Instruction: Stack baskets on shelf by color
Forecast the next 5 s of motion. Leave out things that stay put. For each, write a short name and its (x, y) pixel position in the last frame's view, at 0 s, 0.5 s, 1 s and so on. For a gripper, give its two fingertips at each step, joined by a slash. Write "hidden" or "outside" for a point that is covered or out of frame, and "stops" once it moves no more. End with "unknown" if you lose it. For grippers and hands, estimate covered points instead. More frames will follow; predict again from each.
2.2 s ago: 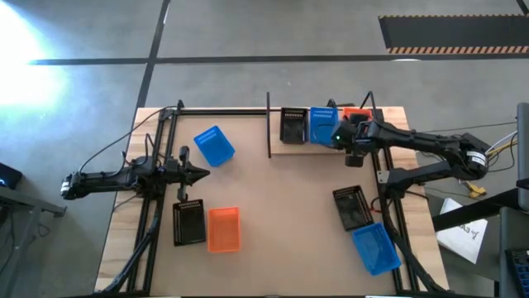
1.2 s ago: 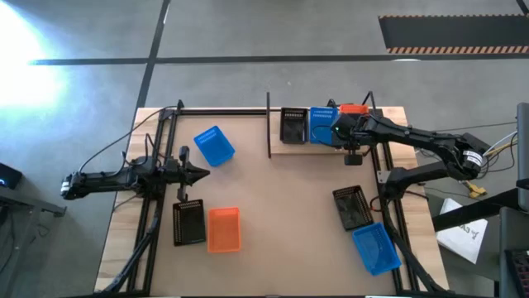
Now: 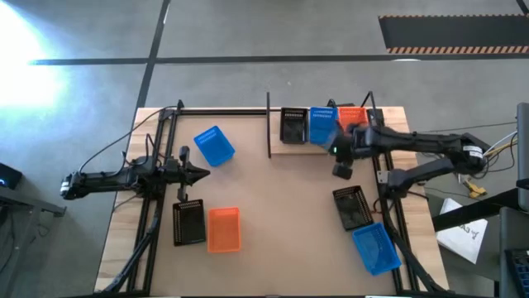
black plastic basket: (353, 208) (353, 208) (353, 208) (353, 208) (353, 205) (328, 173) (301, 125) (296, 119) (295, 124) stops
robot's right gripper: (338, 155)/(340, 150) (334, 187)/(336, 184) (352, 220)/(354, 213) (349, 235)/(350, 227) (347, 228)/(347, 227) (307, 195)/(307, 195) (290, 135)/(290, 134) (288, 136)/(288, 136) (288, 137)/(288, 135) (286, 147)/(286, 140) (296, 175)/(296, 170)

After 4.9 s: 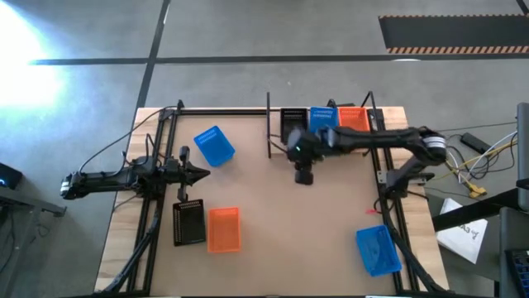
blue plastic basket: (378, 251) (378, 251) (378, 251) (378, 251) (378, 251) (370, 246) (333, 216) (317, 142) (321, 128) (324, 117) (325, 120)
robot's right gripper: (294, 165)/(294, 160) (318, 214)/(318, 211) (359, 258)/(359, 258) (377, 265)/(376, 258) (379, 280)/(375, 268) (382, 270)/(381, 267) (333, 242)/(333, 242) (320, 150)/(320, 149) (319, 132)/(319, 132) (320, 133)/(320, 133) (325, 135)/(325, 130)

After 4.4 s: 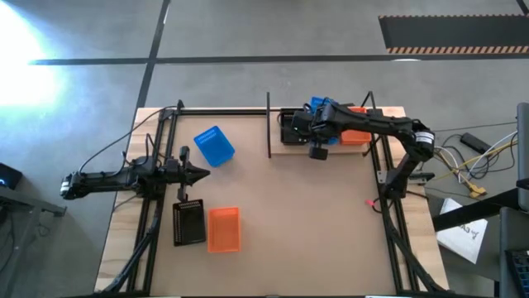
orange plastic basket: (224, 229) (224, 229) (224, 229) (224, 229) (224, 229) (224, 229) (224, 229) (224, 229) (250, 233) (266, 246) (270, 249)
robot's left gripper: (209, 173)/(209, 173) (209, 173)/(209, 173) (209, 173)/(209, 173) (209, 173)/(209, 173) (198, 168)/(198, 168) (224, 183)/(224, 183) (227, 228)/(225, 232) (228, 244)/(226, 257) (247, 257)/(246, 258) (253, 269)/(253, 269) (254, 269)/(254, 269)
robot's right gripper: (319, 133)/(319, 133) (324, 135)/(325, 131) (314, 146)/(316, 141) (305, 222)/(305, 219) (300, 235)/(300, 233) (317, 252)/(317, 249) (314, 256)/(315, 254) (314, 256)/(315, 254) (320, 263)/(321, 261) (317, 278)/(318, 272) (302, 254)/(298, 248)

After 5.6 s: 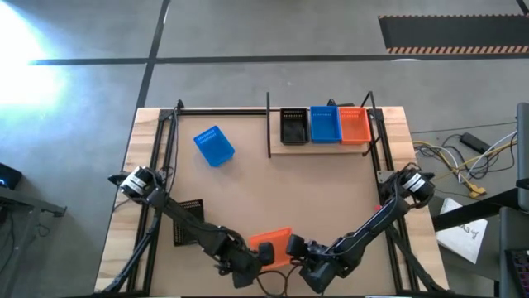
orange plastic basket: (272, 249) (283, 248) (298, 214) (331, 137) (351, 111) (352, 117) (353, 118) stops
robot's left gripper: (259, 268)/(258, 268) (269, 255)/(267, 256) (271, 202)/(270, 204) (272, 184)/(272, 185) stops
robot's right gripper: (294, 246)/(290, 245) (300, 250)/(300, 250) (312, 229)/(312, 229) (337, 158)/(337, 158) (355, 130)/(355, 130) (357, 134)/(357, 134) (358, 133)/(358, 131) (358, 135)/(358, 131) (358, 135)/(358, 135) (362, 133)/(362, 133) (364, 131)/(365, 127)

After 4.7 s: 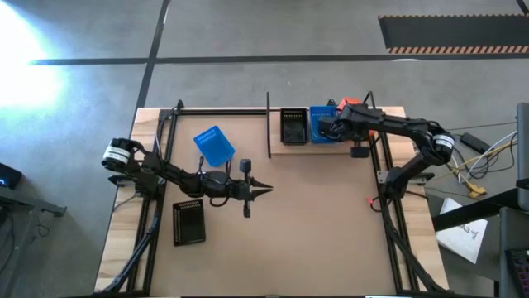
orange plastic basket: (357, 123) (356, 123) (357, 123) (363, 122) (364, 122) (366, 122) (368, 122) (367, 122) (365, 123) (360, 123) (358, 123)
orange plastic basket: (356, 118) (356, 118) (356, 118) (361, 119) (364, 119) (366, 119) (369, 119) (367, 120) (365, 120) (360, 120) (357, 120)
robot's right gripper: (364, 130)/(364, 130) (360, 130)/(362, 123) (355, 118)/(362, 112) (348, 121)/(353, 117) (353, 117)/(354, 116) (358, 114)/(358, 114) (359, 116)/(360, 116) (358, 116)/(358, 116) (355, 122)/(355, 122) (347, 116)/(349, 115) (354, 123)/(359, 119)

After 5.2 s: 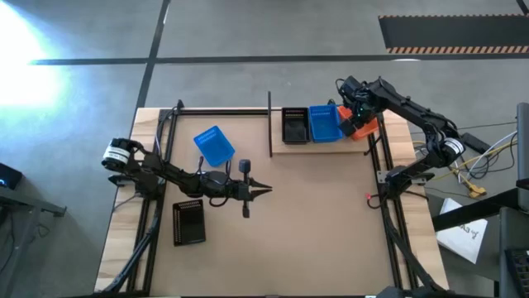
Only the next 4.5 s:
blue plastic basket: (214, 146) (214, 146) (214, 146) (214, 146) (214, 146) (214, 146) (214, 146) (214, 146) (250, 188) (304, 198)
robot's left gripper: (272, 187)/(272, 188) (272, 187)/(272, 188) (272, 187)/(272, 188) (272, 187)/(272, 188) (272, 187)/(272, 188) (250, 171)/(250, 171) (218, 160)/(221, 166) (222, 159)/(225, 165) (245, 204)/(245, 204) (296, 213)/(296, 213)
robot's right gripper: (359, 123)/(361, 121) (353, 129)/(353, 129) (348, 123)/(348, 123) (346, 130)/(346, 130) (345, 120)/(345, 120) (323, 141)/(323, 141) (307, 178)/(307, 178) (297, 189)/(297, 189) (309, 193)/(309, 193) (325, 195)/(325, 195)

